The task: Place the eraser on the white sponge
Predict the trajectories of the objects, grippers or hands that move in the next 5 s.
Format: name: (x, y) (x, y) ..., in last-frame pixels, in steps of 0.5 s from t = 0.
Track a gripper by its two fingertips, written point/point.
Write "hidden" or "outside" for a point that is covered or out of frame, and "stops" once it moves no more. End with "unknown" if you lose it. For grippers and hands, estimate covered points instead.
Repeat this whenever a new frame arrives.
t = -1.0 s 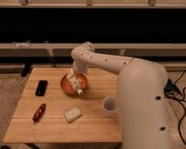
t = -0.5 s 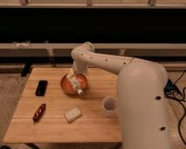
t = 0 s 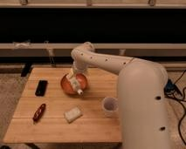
robot's right gripper: (86, 76)/(69, 80) (86, 76)/(69, 80) (86, 76)/(69, 80) (86, 76)/(69, 80) (85, 76)/(68, 80) (71, 73)/(54, 79) (51, 71)/(32, 79) (42, 78)/(24, 88) (44, 82)/(27, 91) (46, 83)/(29, 92) (48, 85)/(32, 93)

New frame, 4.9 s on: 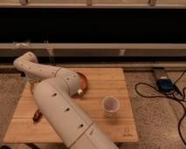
black eraser: hidden hidden (42, 89) (49, 91) (62, 101) (75, 109) (76, 113) (75, 113) (75, 113) (74, 113) (73, 112)
robot's right gripper: (47, 85)/(31, 93) (46, 87)/(35, 93) (42, 87)/(40, 89) (48, 89)/(46, 90) (60, 98)/(59, 98) (73, 105)/(72, 106) (75, 109)/(73, 110) (75, 108)/(71, 110) (79, 105)/(66, 114) (80, 104)/(64, 115) (82, 102)/(65, 113)

